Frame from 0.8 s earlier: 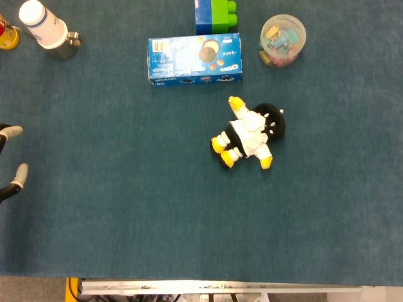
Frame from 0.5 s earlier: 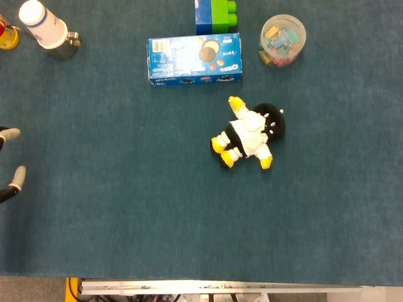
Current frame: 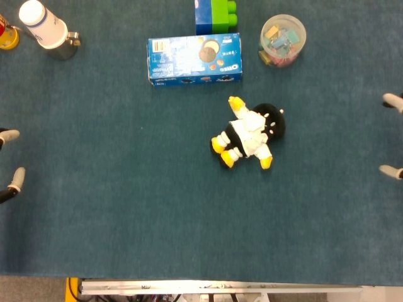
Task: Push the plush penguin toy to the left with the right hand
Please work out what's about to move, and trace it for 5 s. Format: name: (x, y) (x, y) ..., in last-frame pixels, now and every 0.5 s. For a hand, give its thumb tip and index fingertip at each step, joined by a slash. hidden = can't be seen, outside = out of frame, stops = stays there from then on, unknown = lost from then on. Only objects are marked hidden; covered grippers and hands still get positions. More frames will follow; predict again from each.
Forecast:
plush penguin toy: (249, 133) (249, 133) (249, 133) (249, 133) (244, 135) (241, 137) (239, 140) (239, 140) (239, 140) (239, 140) (239, 143)
left robot hand: (22, 168)/(19, 133) (20, 169)/(16, 135) (16, 170)/(13, 135) (12, 171)/(9, 136) (8, 172)/(4, 137) (6, 173)/(2, 138) (7, 173)/(3, 138) stops
right robot hand: (380, 167)/(384, 96) (322, 158)/(326, 89) (288, 140)/(285, 82) (264, 132)/(259, 83) (246, 135)/(239, 88) (243, 137)/(236, 89) (246, 144)/(236, 95) (244, 138)/(236, 91) (247, 137)/(239, 88) (243, 138)/(236, 89) (254, 146)/(245, 95)

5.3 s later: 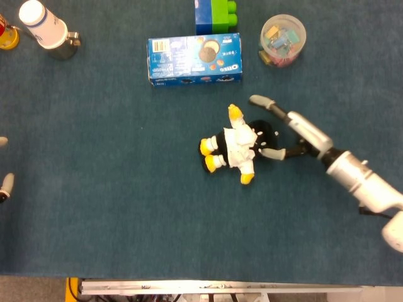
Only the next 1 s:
left robot hand: (11, 174)/(7, 140) (16, 171)/(14, 136) (26, 166)/(24, 131)
right robot hand: (260, 151)/(250, 98) (314, 150)/(304, 82) outside

